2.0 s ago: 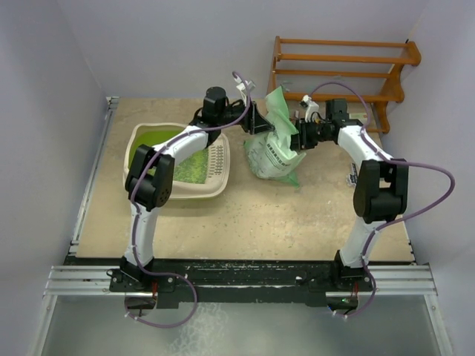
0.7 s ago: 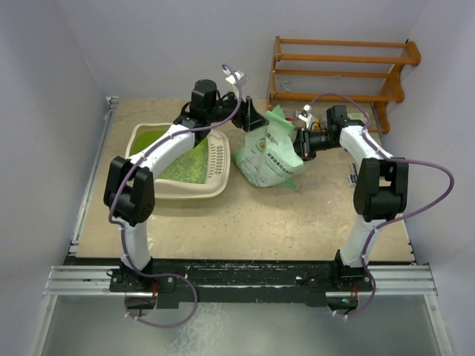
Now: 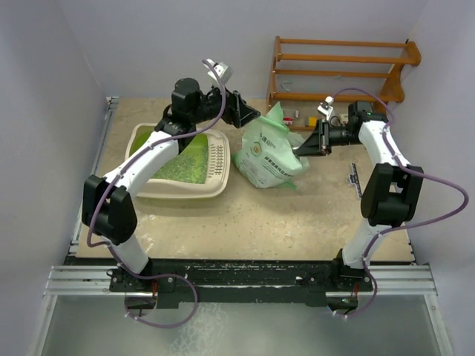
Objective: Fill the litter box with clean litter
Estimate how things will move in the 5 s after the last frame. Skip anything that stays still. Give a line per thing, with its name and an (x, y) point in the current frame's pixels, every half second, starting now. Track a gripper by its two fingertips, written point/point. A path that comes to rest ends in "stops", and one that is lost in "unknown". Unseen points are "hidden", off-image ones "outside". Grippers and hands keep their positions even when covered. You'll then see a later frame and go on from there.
metal scoop: (282, 149) (296, 146) (310, 147) (318, 148) (322, 144) (321, 136) (318, 127) (307, 122) (287, 118) (265, 114) (239, 115)
robot's left gripper: (246, 102)/(259, 112) (243, 103)/(256, 114) (238, 100)/(251, 112) (235, 102)/(248, 114) (232, 100)/(246, 112) (230, 101)/(244, 111) (229, 100)/(243, 110) (228, 101)/(242, 111) (223, 100)/(238, 110) (216, 102)/(232, 112) (203, 103)/(220, 113)
robot's right gripper: (296, 152)/(297, 153) (316, 151)/(317, 152) (336, 156)/(337, 157) (343, 155)/(344, 156) (347, 155)/(347, 156) (351, 145)/(352, 146) (350, 136)/(351, 137) (333, 134)/(333, 135) (313, 122)/(313, 123) (292, 119)/(292, 121) (264, 114)/(265, 114)

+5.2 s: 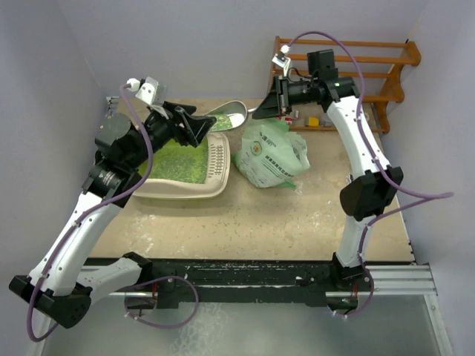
metal scoop: (229, 117) (212, 122) (201, 125) (192, 123) (182, 128) (181, 127) (192, 126) (237, 103) (276, 90) (296, 115) (316, 139)
robot's left gripper: (195, 106)/(214, 116) (179, 119)/(199, 127) (177, 122)/(197, 129) (175, 126)/(195, 132) (172, 130)/(192, 136) (172, 135)/(192, 141) (170, 134)/(193, 141) (170, 127)/(197, 133) (206, 91)/(230, 101) (229, 109)/(247, 125) (243, 112)/(257, 128)
robot's right gripper: (253, 116)/(254, 117) (232, 120)/(235, 119) (219, 124)/(222, 123) (213, 119)/(216, 117) (196, 135)/(198, 132) (198, 126)/(200, 122) (202, 129)/(204, 125) (220, 115)/(223, 111) (313, 95)/(318, 92) (351, 133)/(356, 132) (337, 147)/(342, 145)

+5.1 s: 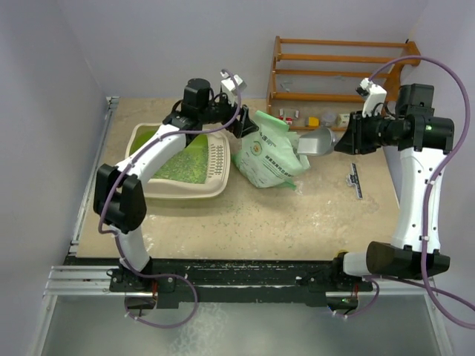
metal scoop: (318, 142) (315, 150) (306, 151) (293, 155) hidden hidden hidden hidden hidden hidden hidden
robot's left gripper: (244, 112)/(258, 128) (264, 112)/(267, 120) (267, 120)/(267, 121) (266, 119)/(267, 120) (266, 122)/(266, 122) (264, 125)/(265, 125) (265, 128)/(265, 129) (266, 124)/(266, 125) (269, 127)/(269, 128) (280, 135)/(281, 135) (286, 138)/(287, 138)
robot's right gripper: (337, 147)/(341, 146) (333, 153)/(337, 153) (321, 150)/(325, 149) (304, 153)/(308, 152) (285, 159)/(288, 157) (280, 161)/(283, 160) (278, 164)/(281, 163) (274, 162)/(277, 161) (270, 165)/(273, 164) (269, 166)/(272, 166) (273, 167)/(275, 167)

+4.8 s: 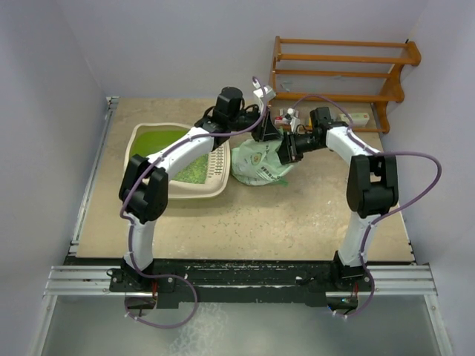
green litter bag: (262, 160) (269, 162) (274, 162) stops
metal scoop: hidden hidden hidden hidden (303, 151) (308, 156) (302, 170) (300, 174) stops
robot's left gripper: (284, 138)/(285, 138) (289, 137)/(290, 138) (293, 133)/(293, 134) (283, 123)/(291, 131) (272, 107)/(282, 118) (266, 106)/(277, 118) (259, 98)/(271, 112) (255, 107)/(268, 120) (249, 115)/(263, 128) (245, 116)/(260, 131) (245, 120)/(259, 134)
robot's right gripper: (271, 166)/(273, 166) (279, 168)/(280, 168) (297, 164)/(298, 165) (306, 162)/(307, 162) (322, 158)/(323, 159) (334, 159)/(335, 159) (342, 158)/(342, 158) (344, 159)/(347, 160) (334, 167)/(338, 172) (321, 170)/(325, 175) (315, 168)/(319, 172)

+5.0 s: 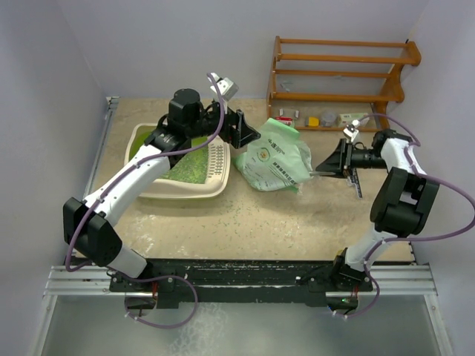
metal scoop: (298, 173) (297, 170) (295, 173) (295, 176) (296, 177) (296, 176) (295, 173) (293, 167) (291, 162) stops
robot's left gripper: (245, 120)/(259, 134) (245, 121)/(259, 135) (245, 123)/(260, 136) (244, 126)/(259, 139) (245, 130)/(260, 145) (244, 128)/(259, 143) (245, 129)/(260, 144) (246, 128)/(261, 144) (248, 133)/(263, 147) (252, 135)/(266, 150) (259, 123)/(270, 138)
robot's right gripper: (316, 169)/(319, 173) (307, 165)/(310, 169) (303, 173)/(306, 176) (309, 175)/(315, 178) (311, 181)/(317, 184) (312, 184)/(316, 186) (313, 174)/(315, 175) (318, 155)/(320, 156) (314, 160)/(316, 160) (315, 160)/(317, 160) (314, 164)/(316, 164)

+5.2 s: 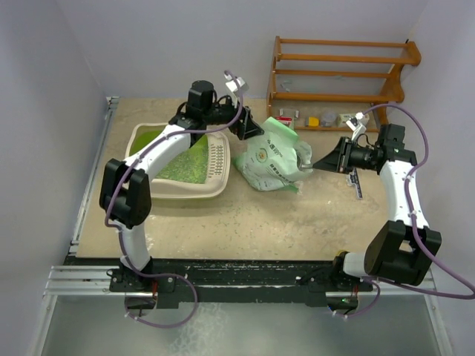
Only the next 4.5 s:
metal scoop: (289, 165) (289, 163) hidden hidden hidden hidden hidden (286, 156) (293, 154) (304, 152)
robot's left gripper: (254, 118)/(264, 132) (275, 136)/(275, 138) (271, 137)/(272, 138) (271, 136)/(271, 137) (271, 134)/(271, 135) (273, 133)/(273, 134) (273, 131)/(273, 132) (271, 129)/(273, 132) (266, 123)/(274, 134) (261, 118)/(271, 129)
robot's right gripper: (314, 165)/(316, 165) (314, 165)/(316, 165) (304, 159)/(306, 158) (287, 167)/(290, 166) (281, 167)/(283, 167) (284, 168)/(285, 169) (295, 162)/(296, 163) (311, 160)/(312, 161) (316, 160)/(317, 161) (334, 156)/(334, 157)

